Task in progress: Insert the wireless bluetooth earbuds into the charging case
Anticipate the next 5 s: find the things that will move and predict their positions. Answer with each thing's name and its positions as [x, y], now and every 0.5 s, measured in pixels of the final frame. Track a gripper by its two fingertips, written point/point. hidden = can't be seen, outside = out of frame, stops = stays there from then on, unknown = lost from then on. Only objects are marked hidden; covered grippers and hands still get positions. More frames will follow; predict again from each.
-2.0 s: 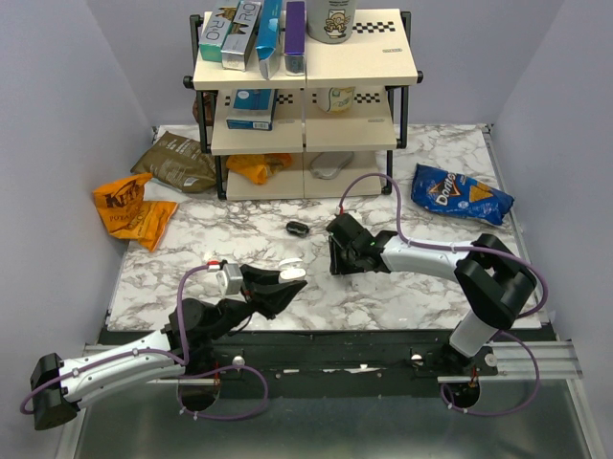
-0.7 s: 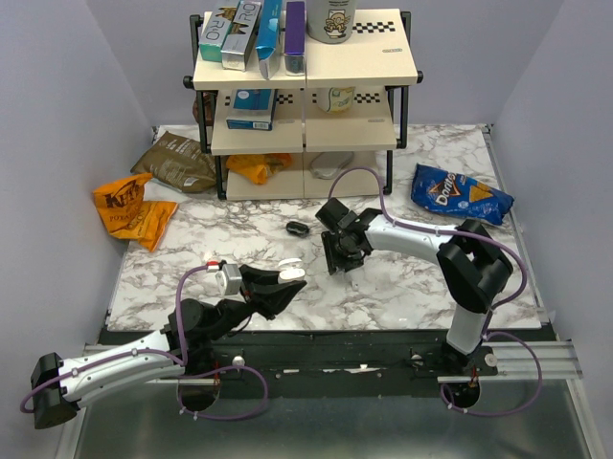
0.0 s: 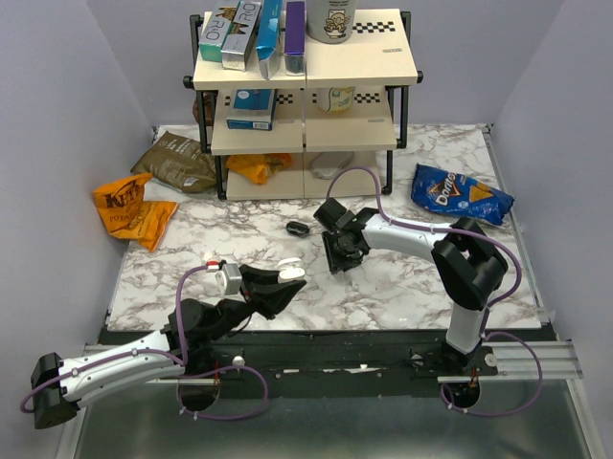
white earbud charging case: [291, 272] [291, 272] [292, 270] [300, 259] [310, 229] [331, 215] [335, 213] [333, 206] stops
white earbud: [342, 272] [342, 272] hidden hidden hidden [352, 197] [351, 196] [340, 201] [338, 198] [340, 198] [344, 197]
robot's left gripper: [301, 273]/[305, 280] [301, 273]/[306, 280] [302, 272]/[306, 279] [306, 262]/[311, 269] [320, 223]/[326, 230] [341, 214]/[345, 222] [345, 214]/[349, 222] [346, 208]/[349, 216] stops
robot's right gripper: [333, 272]/[344, 270] [338, 271]/[342, 270] [343, 266]/[347, 265] [354, 213]/[359, 212] [358, 191]/[362, 188] [348, 196]/[352, 193] [346, 198]/[350, 193] [336, 201]/[340, 196] [336, 198]/[340, 193] [338, 197]/[342, 192] [342, 197]/[346, 193]

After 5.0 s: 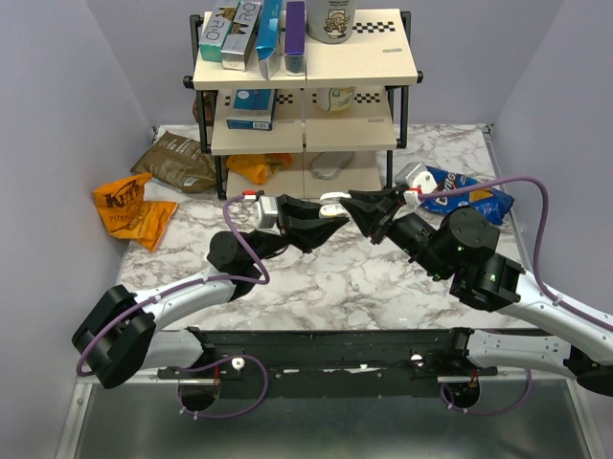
white earbud charging case: [333, 207] [332, 207] [332, 207] [331, 206] [329, 210] [294, 230] [275, 247] [281, 251] stops
white earbud: [344, 197] [343, 200] [342, 201] [337, 207] [335, 211] [302, 230] [283, 247] [288, 251] stops
robot's left gripper: [345, 207]/[348, 216] [345, 207]/[348, 216] [345, 207]/[348, 216] [345, 207]/[348, 216] [341, 209]/[344, 218] [314, 223]/[318, 233] [289, 240]/[293, 251] [295, 249]/[299, 259] stops
robot's right gripper: [342, 197]/[346, 193] [340, 200]/[344, 196] [339, 200]/[344, 196] [334, 206]/[346, 195] [378, 191]/[397, 181] [359, 236]/[377, 230] [351, 288]/[368, 284] [355, 289]/[355, 289] [360, 288]/[360, 288] [364, 279]/[364, 279] [359, 272]/[359, 272]

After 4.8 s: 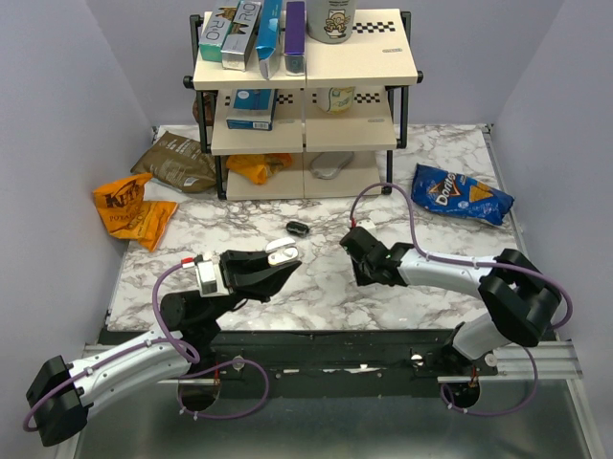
white earbud charging case: [282, 252] [281, 252] [281, 252] [281, 253] [280, 254] [280, 254] [282, 251] [288, 234] [301, 210] [314, 196] [319, 196]
white earbud: [289, 252] [289, 252] [288, 252] [288, 253] [288, 254] [287, 254] [290, 251] [296, 233] [308, 210] [322, 196] hidden
white earbud: hidden hidden [351, 279] [351, 279] [350, 279] [350, 279] hidden [354, 170] [350, 173] [338, 176] [324, 182]
robot's left gripper: [296, 250]/[300, 260] [297, 250]/[300, 260] [295, 249]/[299, 258] [295, 251]/[299, 260] [294, 251]/[298, 261] [295, 252]/[298, 261] [295, 251]/[298, 261] [303, 237]/[308, 246] [305, 204]/[311, 213] [326, 193]/[331, 202] [332, 193]/[336, 203]
robot's right gripper: [362, 275]/[362, 275] [352, 265]/[356, 264] [344, 259]/[357, 258] [343, 272]/[357, 271] [346, 274]/[356, 274] [349, 275]/[352, 275] [351, 265]/[355, 265] [353, 199]/[356, 198] [354, 165]/[358, 163] [336, 177]/[339, 173] [318, 188]/[321, 184]

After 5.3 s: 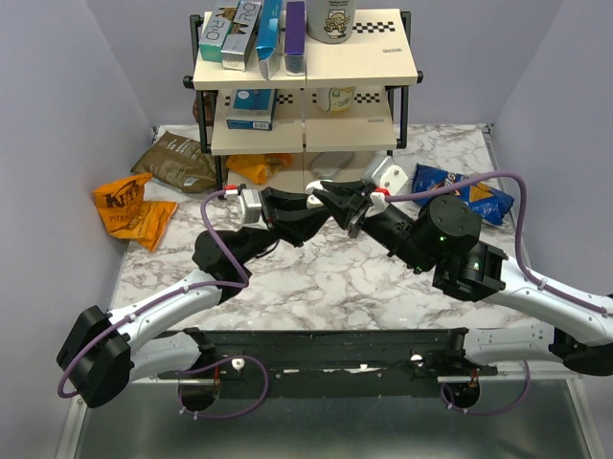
robot's right gripper: [315, 188]/[318, 184] [313, 187]/[316, 184] [309, 191]/[312, 187] [311, 188]/[315, 185] [312, 188]/[315, 184] [310, 191]/[318, 183] [313, 189]/[331, 171] [339, 174]/[349, 166] [330, 190]/[330, 190] [316, 203]/[316, 203] [317, 198]/[317, 198]

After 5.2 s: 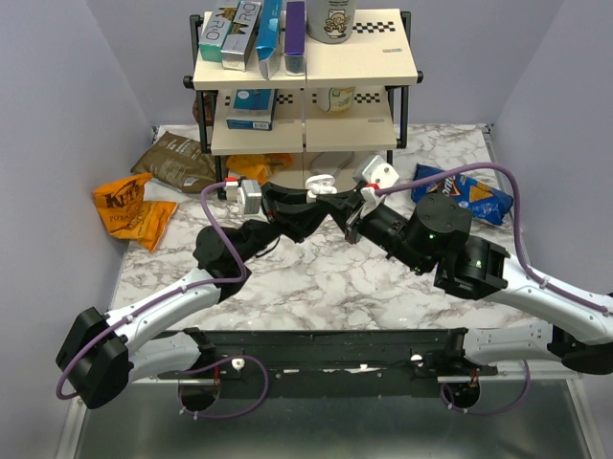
white earbud charging case: [321, 188] [319, 188] [319, 188] [315, 189] [311, 191] [291, 207] [280, 223] [279, 229] stops
white earbud: [329, 190] hidden hidden hidden [317, 192] [298, 208] [287, 224] [286, 230] stops
white earbud: [315, 191] [313, 190] [307, 189] hidden hidden [348, 285] [348, 285] [348, 285] [348, 285] [348, 285] hidden
robot's left gripper: [333, 191]/[337, 198] [332, 191]/[336, 199] [332, 191]/[336, 199] [332, 191]/[336, 199] [324, 191]/[329, 198] [299, 207]/[305, 213] [289, 225]/[294, 231] [290, 230]/[295, 236] stops
robot's right gripper: [317, 197]/[317, 197] [317, 192]/[317, 192] [315, 191]/[315, 191] [316, 190]/[316, 190] [342, 187]/[342, 187] [359, 225]/[370, 223] [339, 272]/[356, 274] [344, 280]/[357, 284] [346, 279]/[356, 281] [351, 277]/[354, 278] [354, 272]/[357, 273]

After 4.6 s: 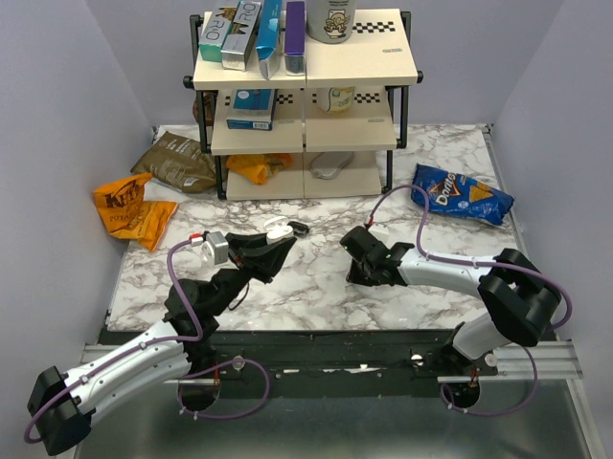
white earbud charging case: [279, 229] [279, 229] [298, 221] [320, 211] [327, 206] [328, 202] stops
white earbud: [286, 230] [286, 230] [305, 222] [327, 213] [332, 208] hidden hidden hidden hidden hidden hidden
white earbud: [348, 285] hidden hidden [337, 198] [332, 195] hidden hidden hidden hidden hidden hidden
robot's left gripper: [290, 230]/[295, 236] [290, 230]/[296, 236] [304, 220]/[310, 226] [331, 214]/[336, 221] [339, 205]/[344, 213] [340, 202]/[345, 211] stops
robot's right gripper: [350, 277]/[354, 278] [354, 255]/[358, 255] [351, 193]/[355, 191] [339, 198]/[343, 194] [330, 195]/[334, 191] [315, 193]/[319, 189] [319, 191]/[323, 187] [318, 194]/[322, 190] [317, 194]/[321, 191] [317, 195]/[321, 191] [313, 199]/[321, 191]

